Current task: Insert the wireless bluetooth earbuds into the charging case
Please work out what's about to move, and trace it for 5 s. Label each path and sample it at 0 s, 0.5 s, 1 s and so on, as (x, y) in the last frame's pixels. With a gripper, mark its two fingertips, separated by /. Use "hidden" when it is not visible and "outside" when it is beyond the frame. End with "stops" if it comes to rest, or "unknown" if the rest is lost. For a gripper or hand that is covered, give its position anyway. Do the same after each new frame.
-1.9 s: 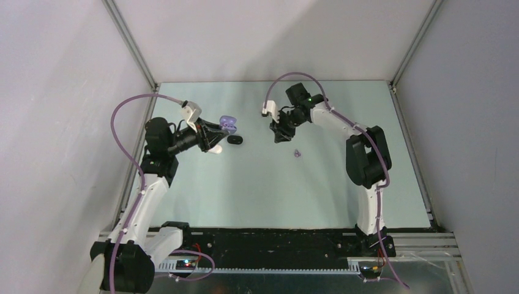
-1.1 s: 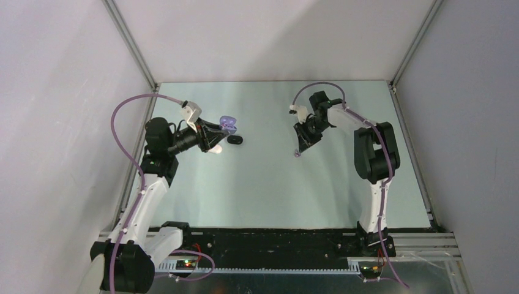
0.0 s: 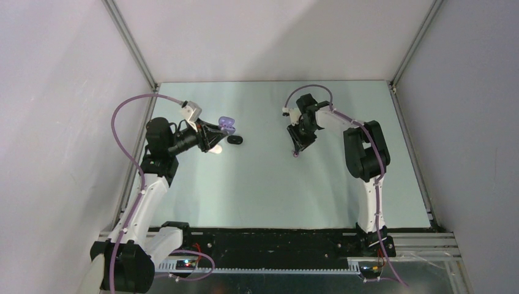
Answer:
small purple earbud: (295, 153) (291, 156) (287, 160) (283, 163) (281, 165) hidden hidden hidden hidden (281, 165) (280, 171)
robot's right gripper: (297, 152)/(301, 150) (294, 154)/(298, 152) (289, 159)/(292, 157) (284, 163)/(287, 160) (283, 159)/(286, 157) (288, 172)/(287, 169) (279, 169)/(277, 166) (282, 173)/(281, 171) (288, 168)/(286, 165) (283, 158)/(282, 155) (282, 165)/(281, 163)

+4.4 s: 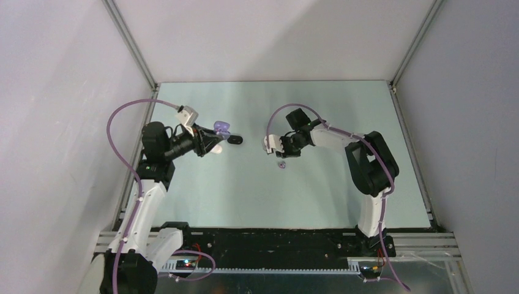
purple charging case: (221, 129) (221, 129) (221, 128) (221, 131) (221, 133) (219, 134) (218, 135) (219, 131) (221, 127) (223, 121) (224, 118)
small purple earbud: (281, 165) (281, 170) (279, 176) (279, 177) (279, 177) (280, 177) (280, 177) hidden hidden hidden (299, 158)
robot's left gripper: (219, 133)/(222, 136) (219, 134)/(222, 137) (219, 132)/(222, 135) (219, 133)/(222, 136) (218, 136)/(221, 139) (214, 140)/(218, 143) (214, 139)/(218, 142) (215, 137)/(218, 140) (218, 133)/(221, 135) (221, 126)/(223, 128) (222, 121)/(225, 123)
robot's right gripper: (283, 157)/(282, 155) (281, 162)/(281, 160) (283, 176)/(283, 174) (287, 178)/(287, 176) (273, 170)/(270, 167) (276, 179)/(272, 176) (278, 178)/(275, 176) (286, 171)/(286, 170) (298, 146)/(300, 146) (301, 160)/(313, 159) (302, 143)/(306, 139)

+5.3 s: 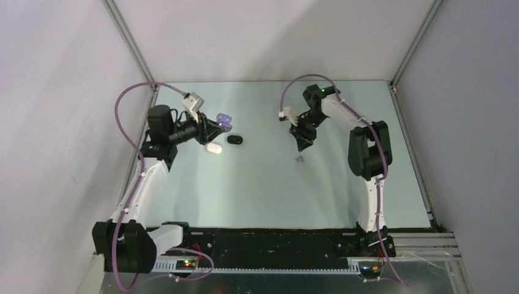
purple charging case: (224, 123) (223, 125) (221, 126) (222, 128) (222, 128) (222, 128) (222, 129) (223, 130) (223, 128) (229, 128) (241, 132)
small purple earbud: (299, 158) (299, 158) (300, 159) (301, 162) (301, 163) (300, 165) (299, 168) (298, 172) (298, 167) (290, 156) (267, 143)
robot's left gripper: (222, 126)/(225, 128) (220, 129)/(223, 132) (219, 130)/(222, 132) (219, 132)/(222, 135) (220, 132)/(223, 135) (220, 133)/(223, 136) (220, 133)/(223, 135) (220, 134)/(223, 136) (220, 133)/(223, 135) (232, 133)/(234, 136) (245, 136)/(246, 140)
robot's right gripper: (299, 150)/(300, 146) (297, 154)/(297, 151) (299, 158)/(298, 155) (301, 161)/(301, 158) (302, 160)/(303, 157) (301, 164)/(302, 162) (299, 166)/(301, 165) (297, 170)/(298, 168) (298, 171)/(299, 171) (291, 142)/(291, 142) (264, 130)/(264, 130)

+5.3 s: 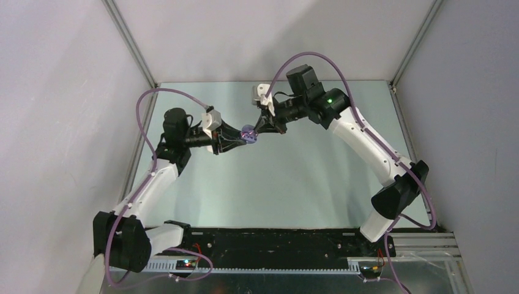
purple charging case: (249, 134) (249, 133) (249, 133) (250, 133) (250, 132) (250, 132) (250, 130) (250, 129) (249, 124) (257, 132) (272, 158)
robot's left gripper: (246, 136)/(246, 141) (245, 135)/(246, 139) (245, 136)/(246, 141) (245, 135)/(246, 140) (246, 135)/(247, 140) (246, 135)/(247, 140) (246, 131)/(247, 136) (246, 134)/(246, 138) (246, 123)/(248, 127) (250, 133)/(251, 135) (269, 158)/(271, 158)
robot's right gripper: (254, 131)/(254, 131) (252, 138)/(252, 138) (257, 136)/(257, 136) (257, 136)/(257, 136) (255, 133)/(255, 133) (255, 134)/(255, 134) (259, 135)/(259, 127) (261, 134)/(262, 113) (256, 145)/(257, 125) (276, 136)/(286, 118) (293, 139)/(306, 126)

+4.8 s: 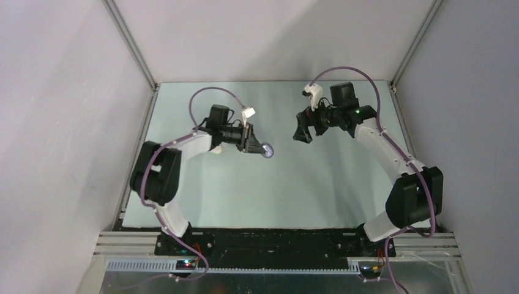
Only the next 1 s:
robot's left gripper: (264, 151)/(266, 152) (267, 162)/(269, 163) (233, 96)/(249, 105)
robot's right gripper: (294, 137)/(307, 125) (293, 138)/(307, 127) (303, 118)/(321, 110)

